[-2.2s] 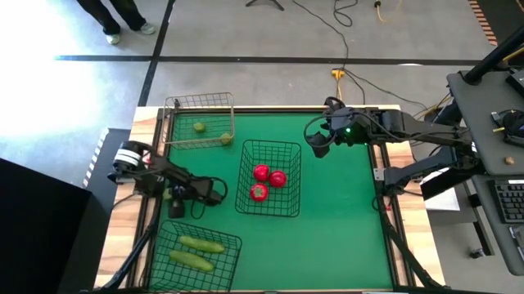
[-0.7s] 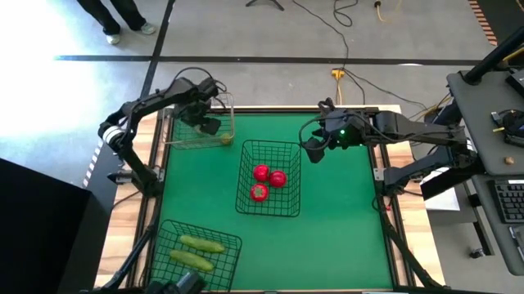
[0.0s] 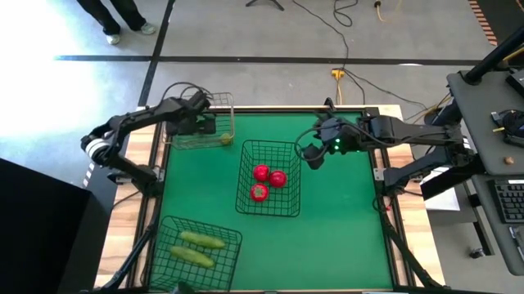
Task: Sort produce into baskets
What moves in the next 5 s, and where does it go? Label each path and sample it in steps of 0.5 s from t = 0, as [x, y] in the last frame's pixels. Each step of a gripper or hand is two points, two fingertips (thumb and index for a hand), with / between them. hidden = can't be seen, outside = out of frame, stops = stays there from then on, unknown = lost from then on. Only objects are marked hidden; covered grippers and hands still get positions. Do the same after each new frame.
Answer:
pale green Brussels sprout: hidden hidden [201, 123] [219, 131] stops
black wire basket: [194, 256] [197, 245] stops
green cucumber: [202, 240] [204, 228] stops
green cucumber: [192, 256] [195, 244] stops
robot's left gripper: [191, 132]/[201, 132] [195, 124]/[204, 123] [193, 121]/[208, 123] [214, 132]/[222, 145] [211, 139]/[213, 158] [204, 158]/[206, 173] [210, 156]/[209, 175] [209, 160]/[210, 178] [206, 161]/[207, 179] [208, 166]/[207, 184] [209, 169]/[207, 187]
robot's right gripper: [302, 148]/[313, 137] [294, 158]/[304, 145] [294, 155]/[304, 143] [282, 144]/[289, 128] [283, 143]/[286, 122] [302, 136]/[309, 125] [307, 158]/[310, 141] [323, 163]/[325, 151] [333, 169]/[334, 151] [334, 186]/[331, 168] [333, 191]/[329, 174]

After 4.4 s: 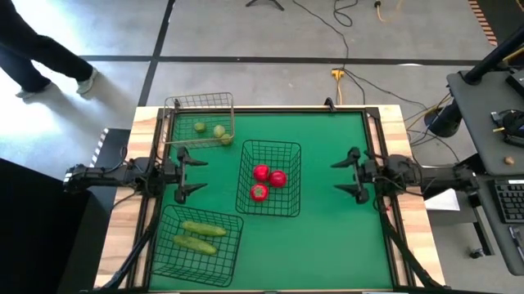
human hand: outside outside outside outside outside outside outside [522, 256]/[518, 259] [520, 249]/[514, 250] [516, 240]/[508, 239] [513, 231]/[503, 228]

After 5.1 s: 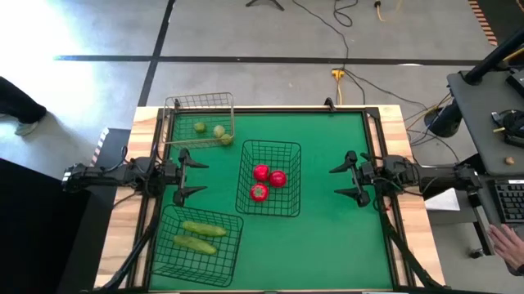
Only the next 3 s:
human hand: [513, 229]/[502, 225] [511, 232]/[493, 225] stops

